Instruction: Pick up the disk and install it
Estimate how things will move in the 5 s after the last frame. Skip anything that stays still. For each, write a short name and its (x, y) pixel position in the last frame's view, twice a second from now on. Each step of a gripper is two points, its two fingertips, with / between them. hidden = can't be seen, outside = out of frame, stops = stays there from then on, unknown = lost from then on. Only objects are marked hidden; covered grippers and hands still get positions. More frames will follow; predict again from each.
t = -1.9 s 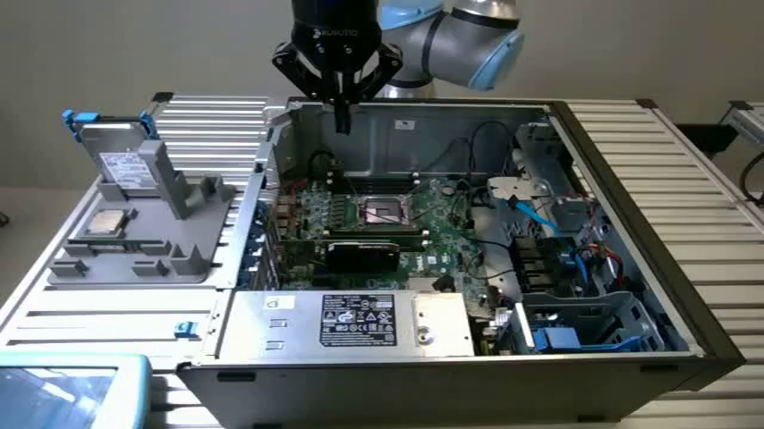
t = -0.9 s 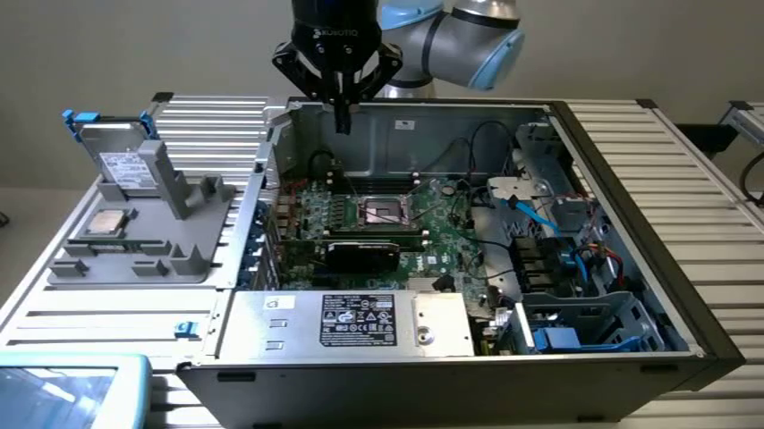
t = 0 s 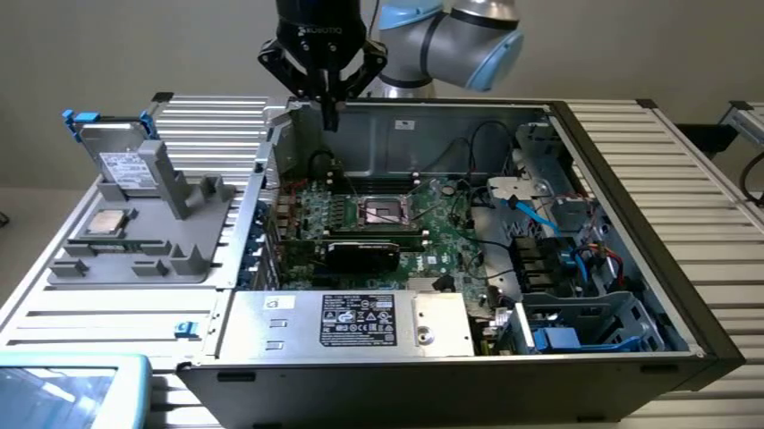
gripper: (324, 129)/(324, 129) (311, 125)/(310, 125) (297, 120)/(297, 120) (281, 116)/(281, 116) (263, 114)/(263, 114) (245, 111)/(244, 111) (226, 109)/(226, 109) (208, 107)/(207, 107) (190, 106)/(189, 106) (172, 104)/(171, 104) (154, 101)/(153, 101)

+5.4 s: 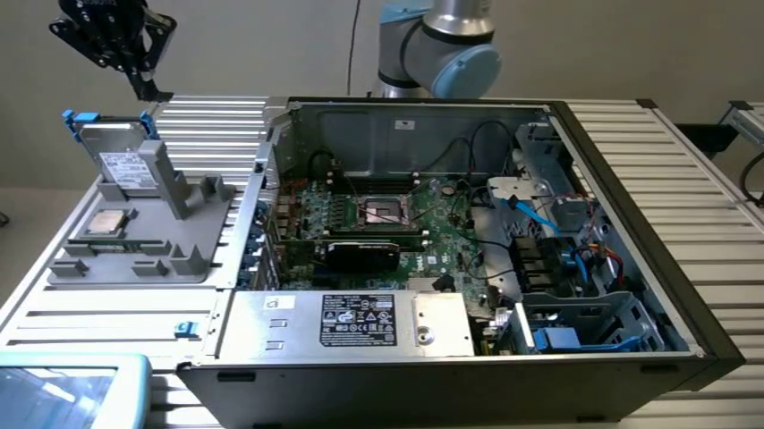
gripper: (140, 100)/(139, 99) (122, 97)/(121, 97) (105, 95)/(104, 95) (88, 93)/(88, 93) (73, 92)/(72, 92) (59, 95)/(59, 95) (57, 100)/(56, 100) (75, 106)/(75, 106) stops

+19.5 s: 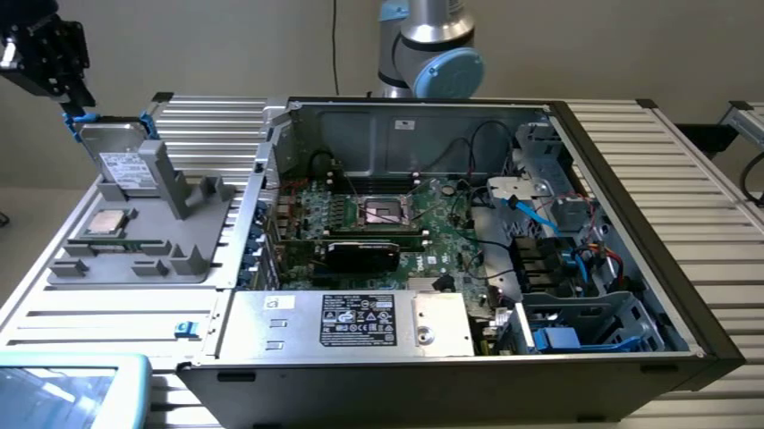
gripper: (70, 117)/(76, 110) (68, 119)/(77, 108) (66, 120)/(79, 106) (64, 121)/(80, 104) (68, 122)/(83, 106) (70, 127)/(85, 111) (73, 132)/(87, 116) (76, 138)/(90, 121) (79, 143)/(93, 126) stops

